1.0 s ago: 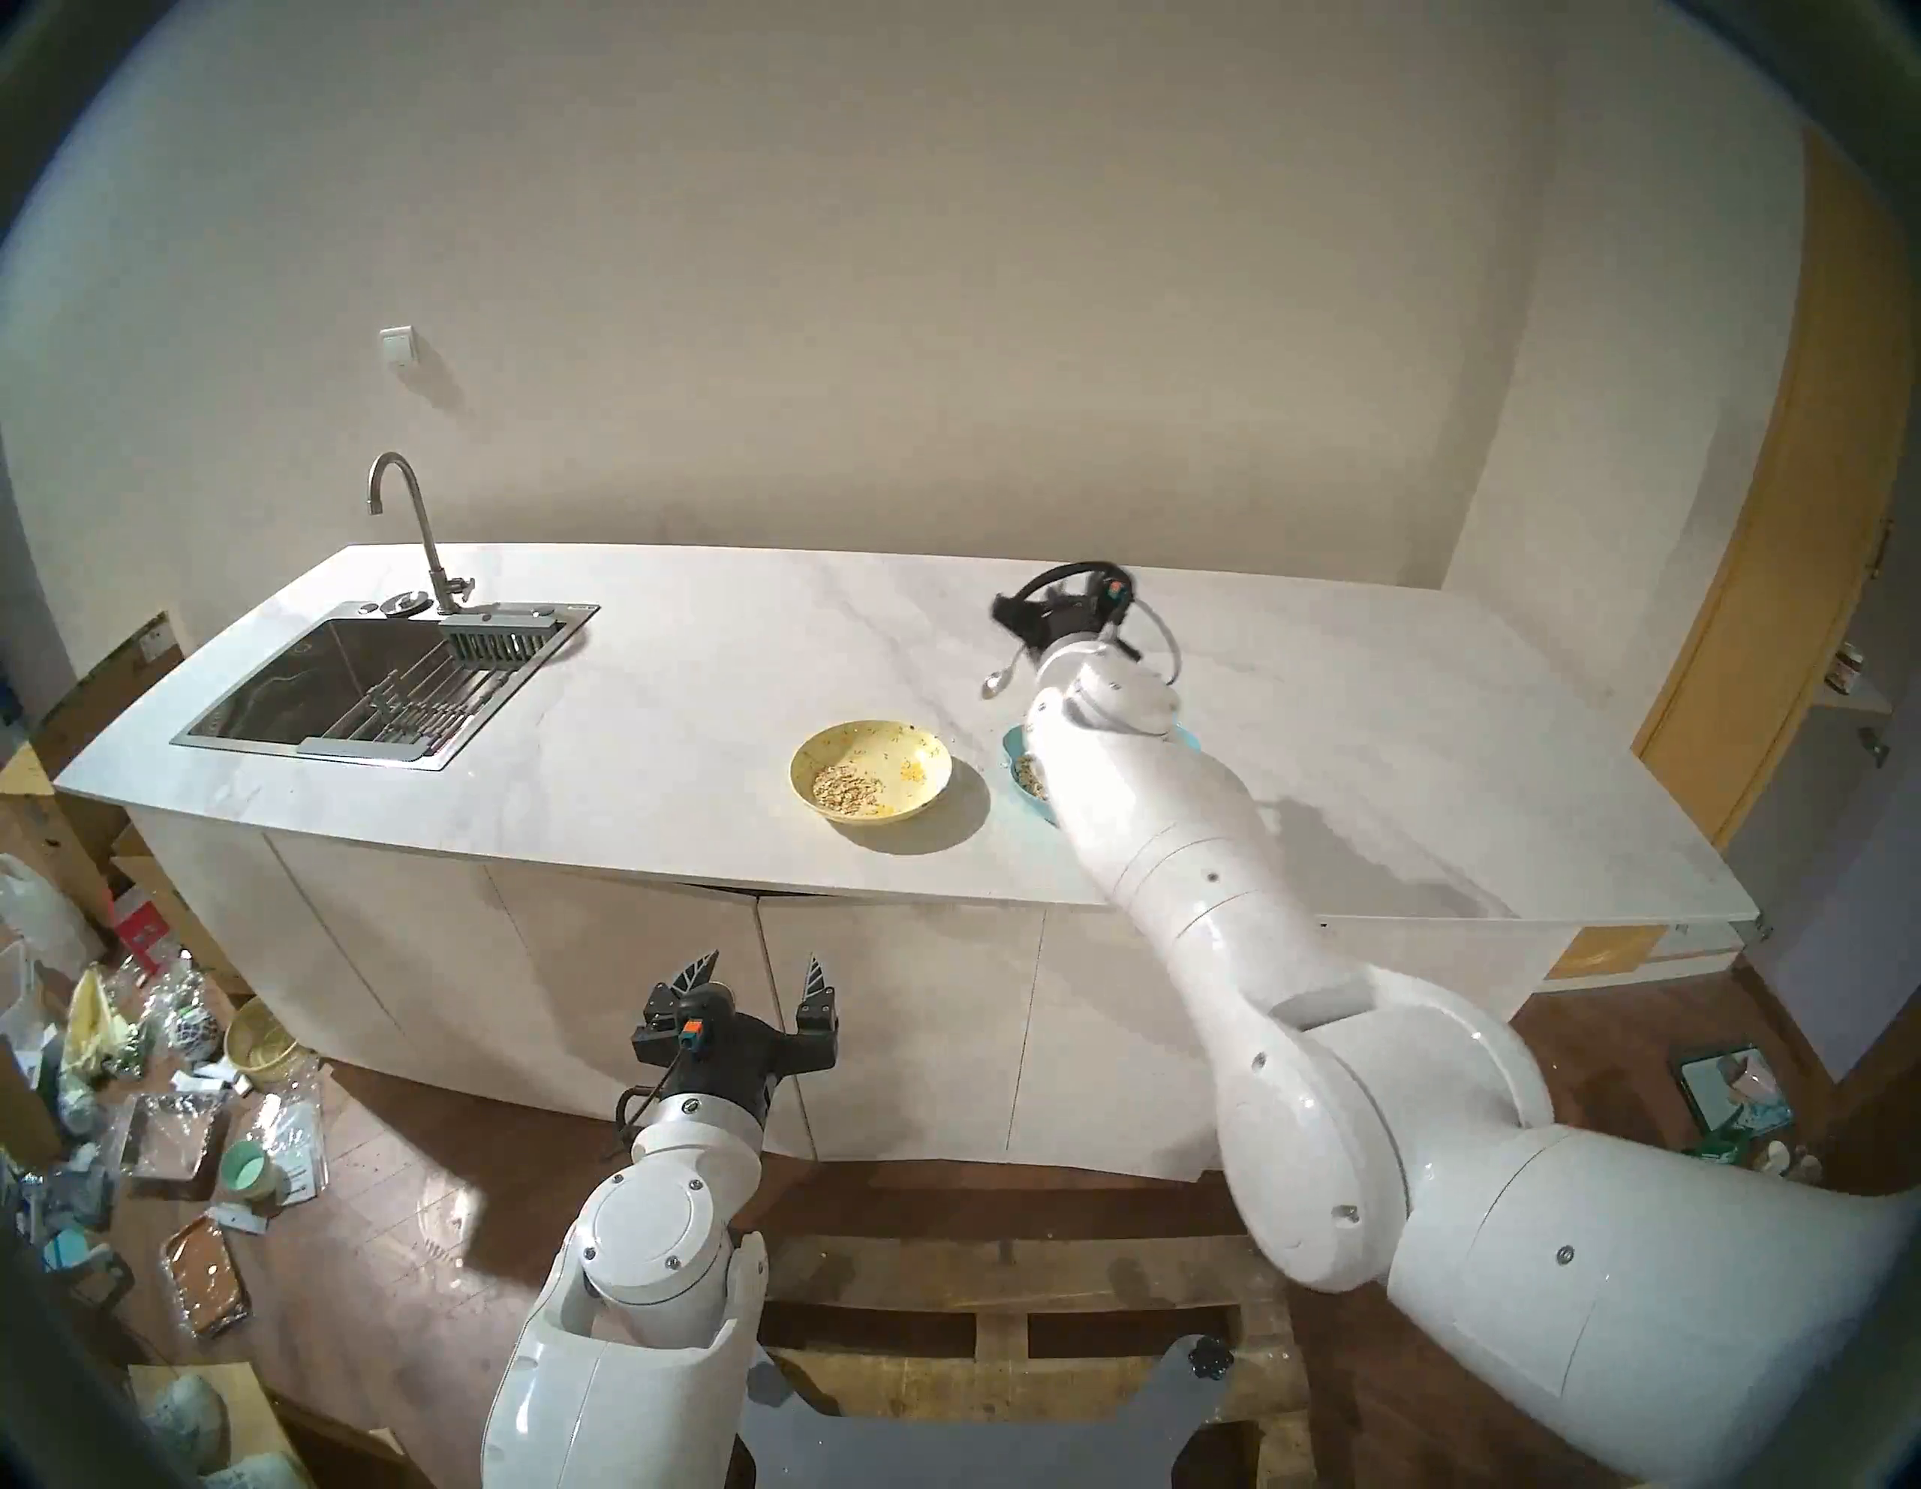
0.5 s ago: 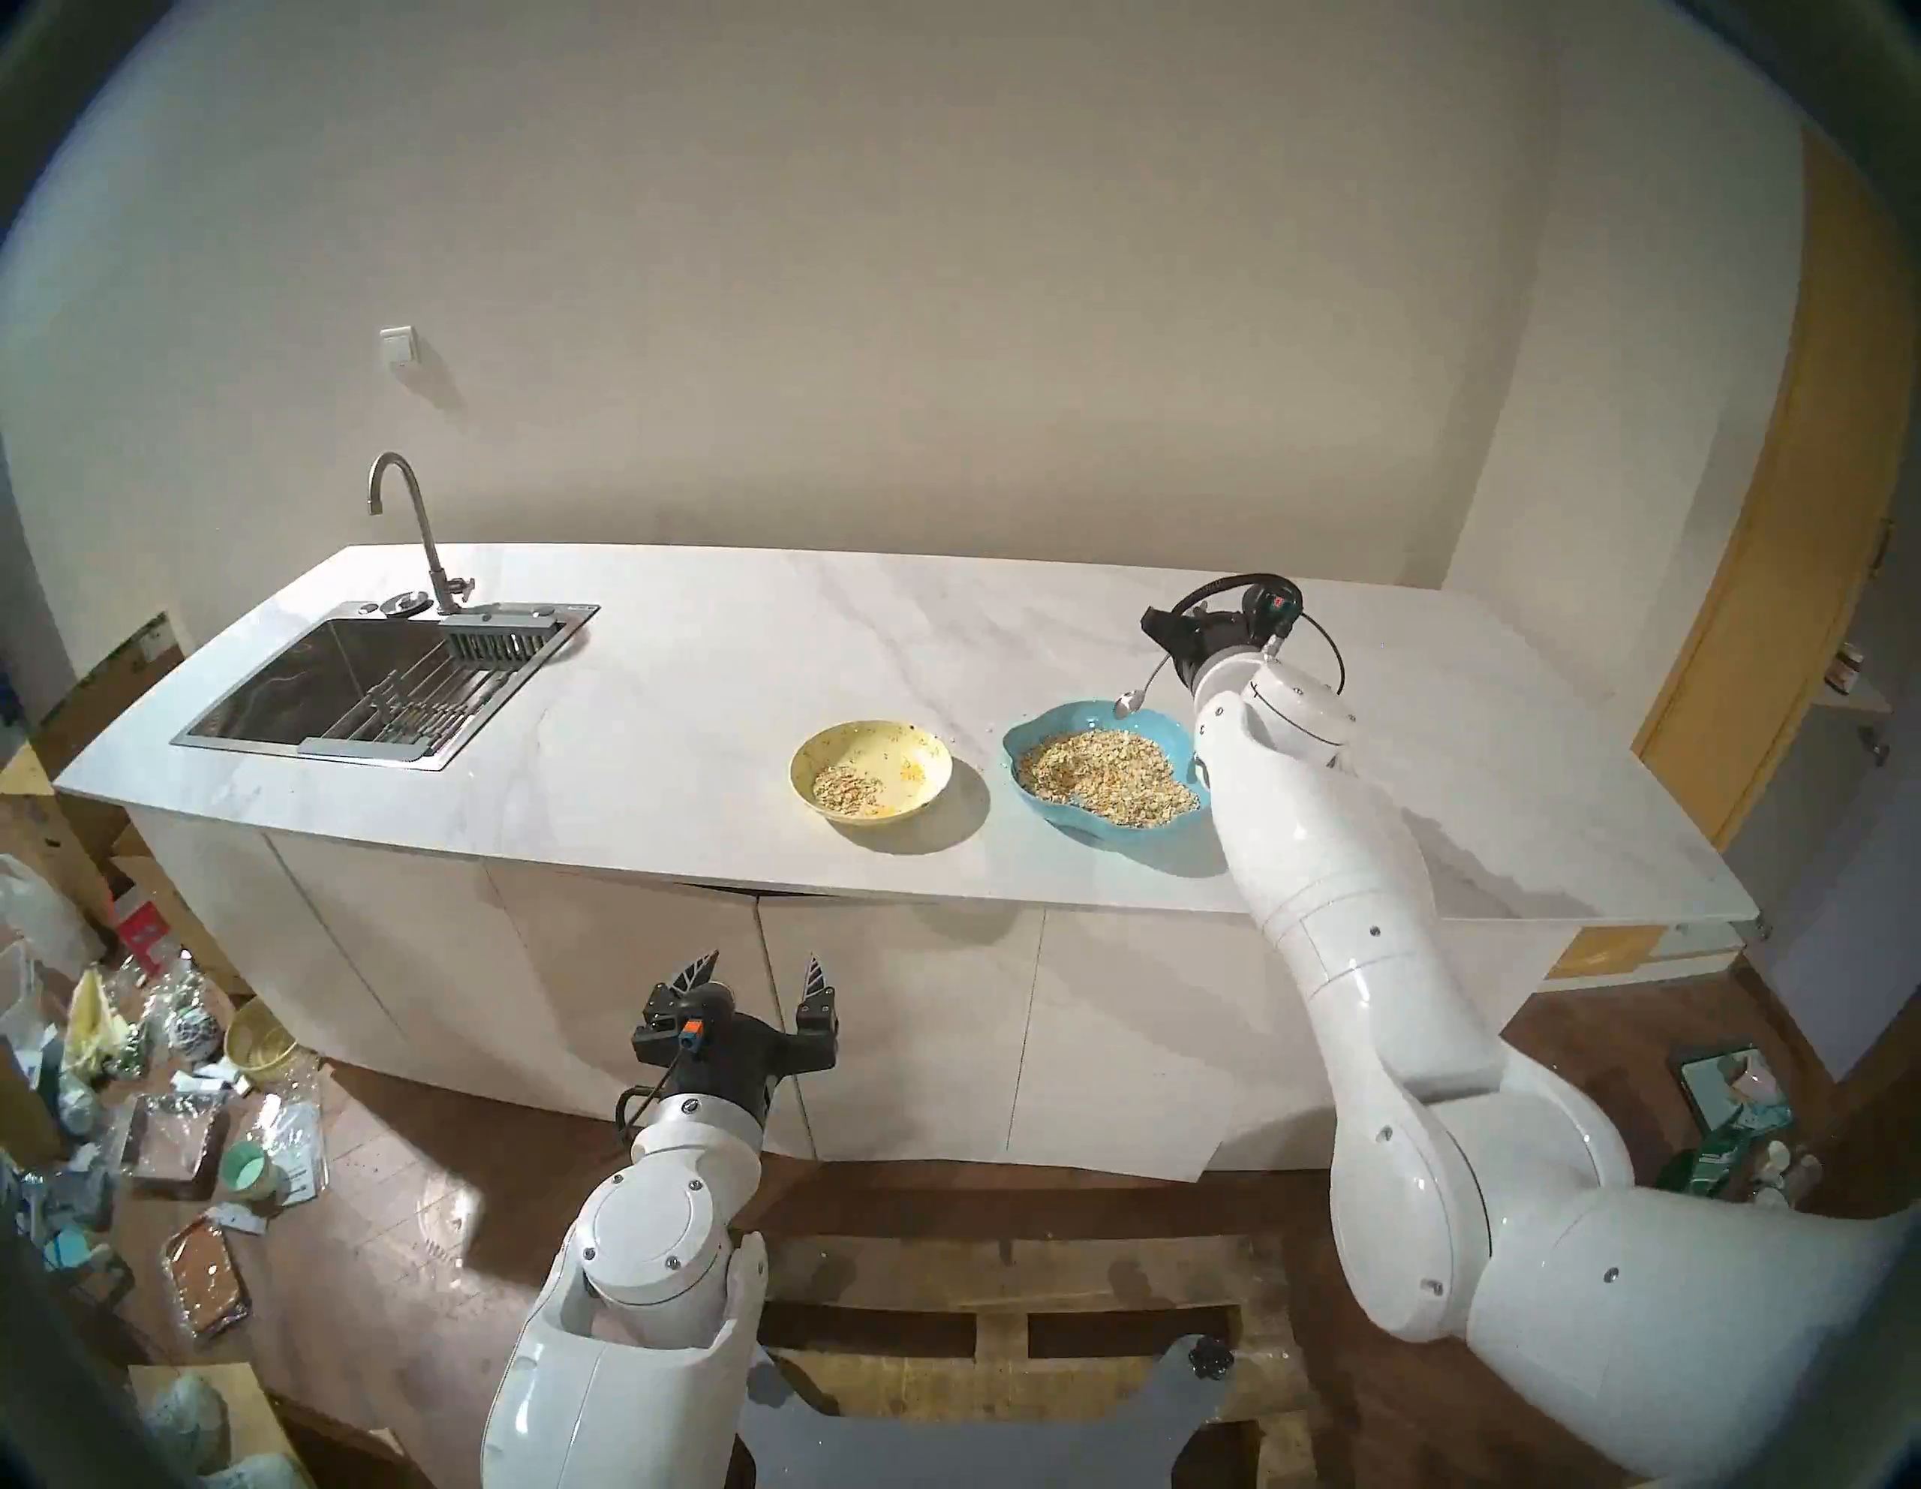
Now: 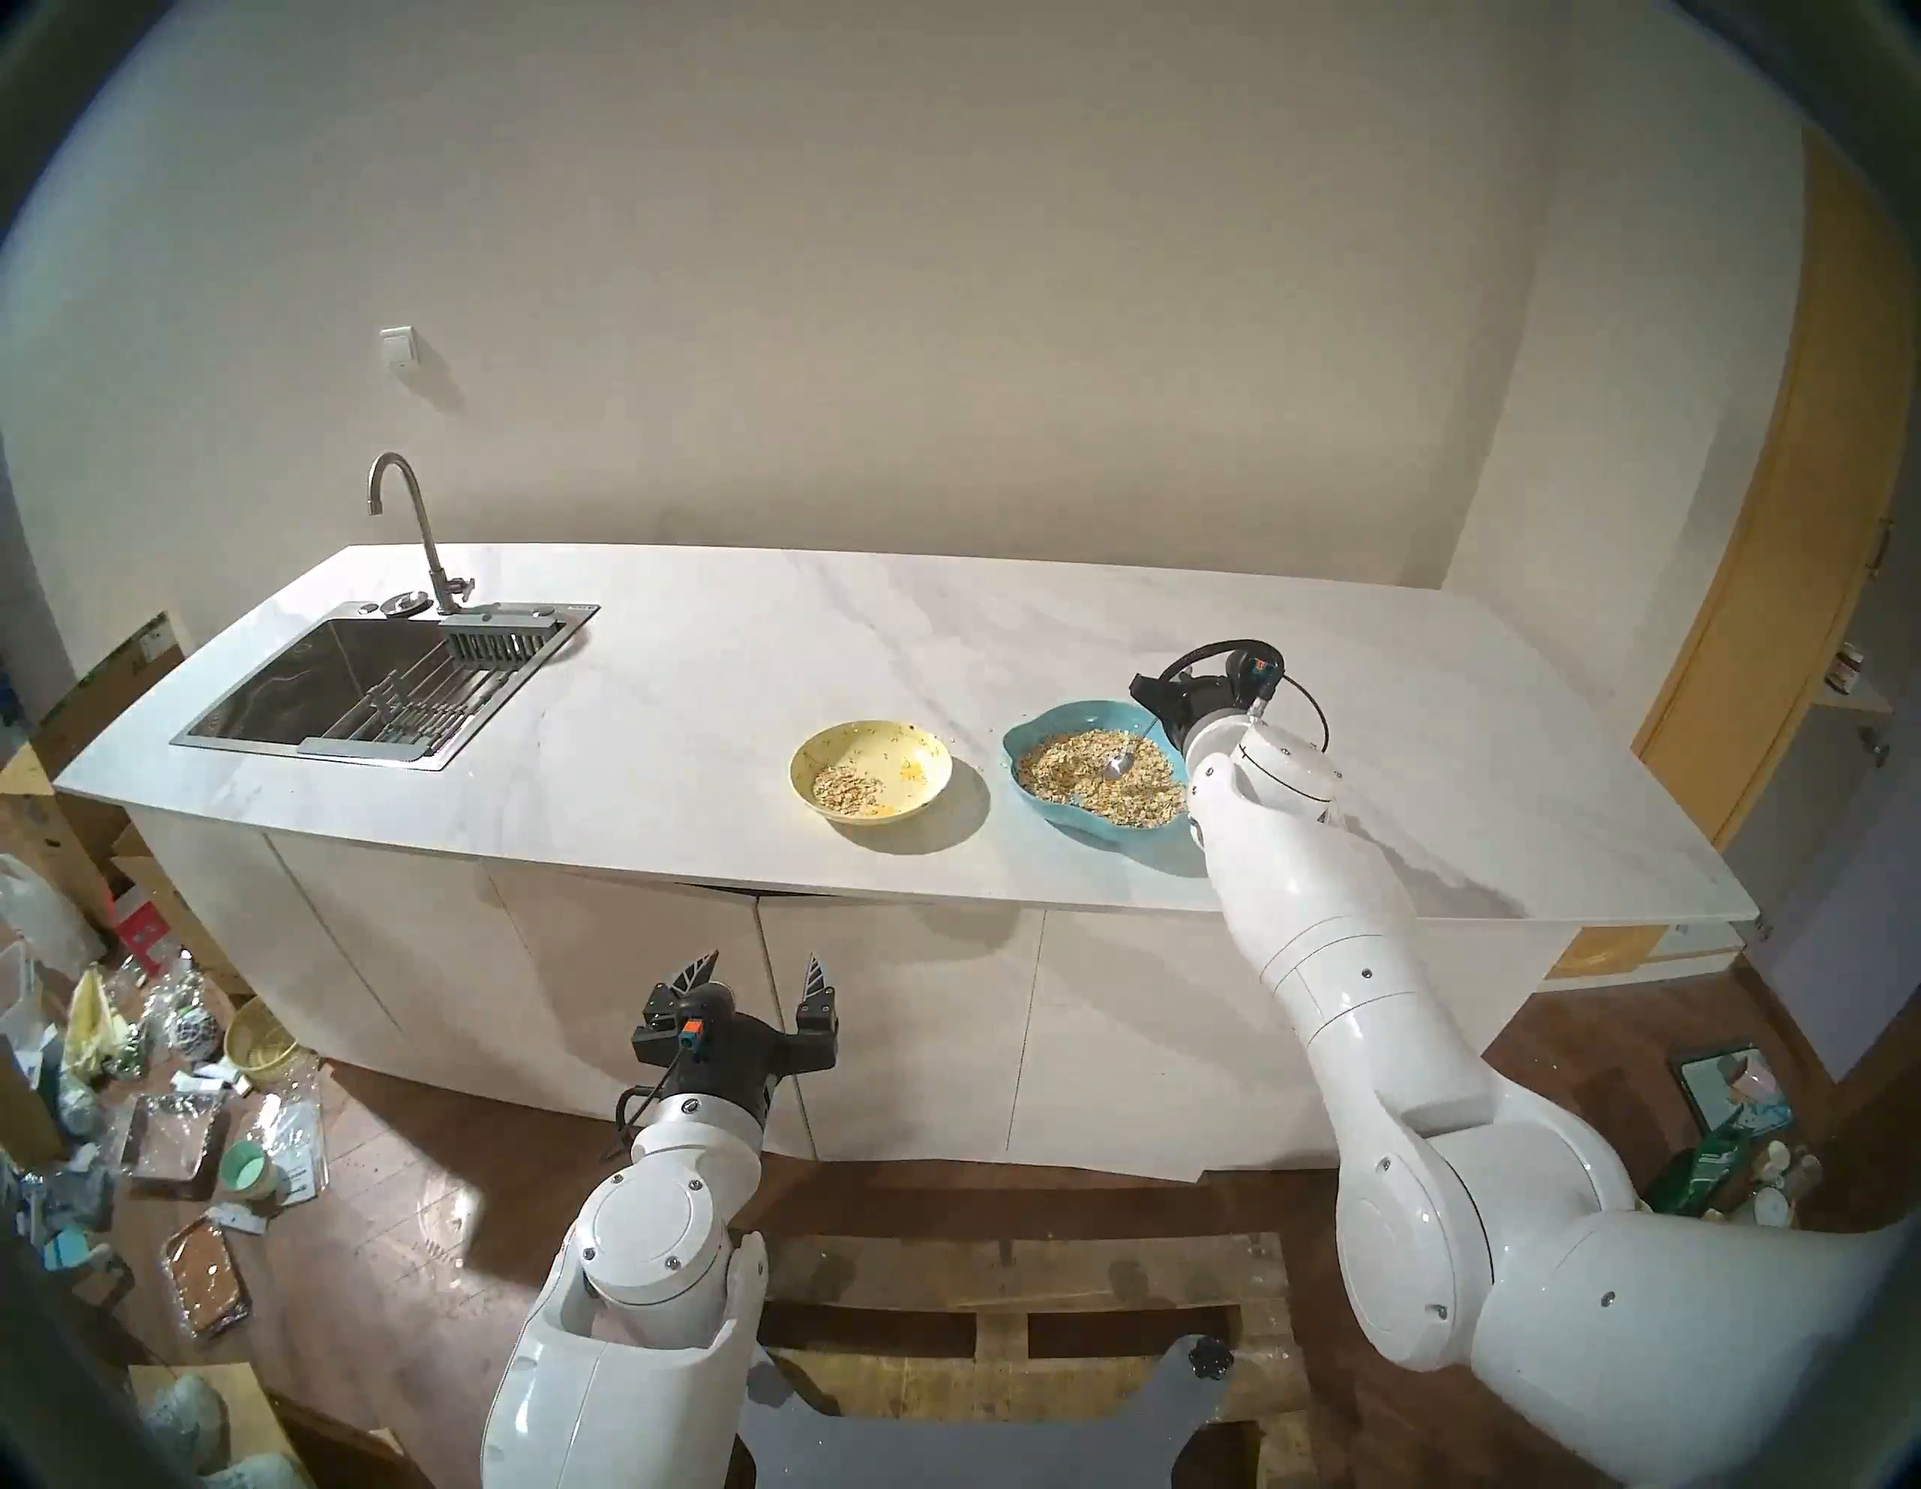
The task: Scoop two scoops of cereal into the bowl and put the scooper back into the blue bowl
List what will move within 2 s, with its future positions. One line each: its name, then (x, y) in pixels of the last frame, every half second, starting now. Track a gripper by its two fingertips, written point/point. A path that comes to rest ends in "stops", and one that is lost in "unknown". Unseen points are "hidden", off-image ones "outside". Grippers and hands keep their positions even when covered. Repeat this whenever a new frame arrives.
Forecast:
metal spoon: (1135, 747) (1177, 760) (1144, 771) (1126, 782) (1120, 786)
robot's right gripper: (1174, 685)/(1172, 683) (1217, 694)/(1215, 693) (1257, 695)/(1191, 670) (1291, 608)/(1209, 611) (1321, 576)/(1225, 582)

